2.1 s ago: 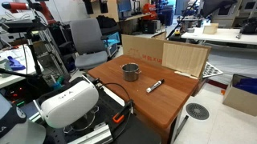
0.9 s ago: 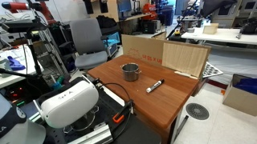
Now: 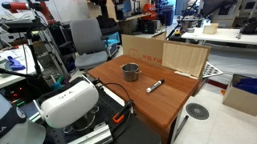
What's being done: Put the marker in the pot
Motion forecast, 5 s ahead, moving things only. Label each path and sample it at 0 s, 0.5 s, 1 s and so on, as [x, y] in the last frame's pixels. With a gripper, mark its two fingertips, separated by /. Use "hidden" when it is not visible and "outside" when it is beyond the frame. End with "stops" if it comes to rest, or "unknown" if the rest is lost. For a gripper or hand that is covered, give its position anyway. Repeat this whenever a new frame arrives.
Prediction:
white marker with black cap: [155, 86] [155, 86] [155, 86] [155, 86] [155, 86] [155, 86] [156, 86] [159, 88] [163, 90] [162, 88] [157, 80]
gripper: [120, 19]/[107, 18] [138, 35]/[124, 31] [152, 46]/[139, 41] [163, 61]/[150, 55] [168, 75]/[155, 68] [171, 83]/[157, 78] [172, 85]/[157, 82] [173, 88]/[163, 86] [171, 88]/[167, 87] [171, 86]/[167, 85] [166, 78]/[162, 77]

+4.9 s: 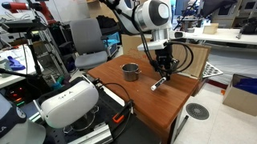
white marker with black cap: [160, 83] [149, 73] [140, 65] [133, 58] [129, 57] [130, 59] [131, 62] [133, 64] [133, 67] stops
gripper: [168, 80]/[165, 80] [157, 69]/[153, 68] [144, 57]/[140, 57] [136, 50]/[133, 49] [137, 50]/[134, 49] [143, 57]/[139, 56] [138, 55]/[135, 55] [140, 56]/[137, 56] [140, 59]/[137, 58] [141, 60]/[134, 60] [143, 60]/[131, 60]

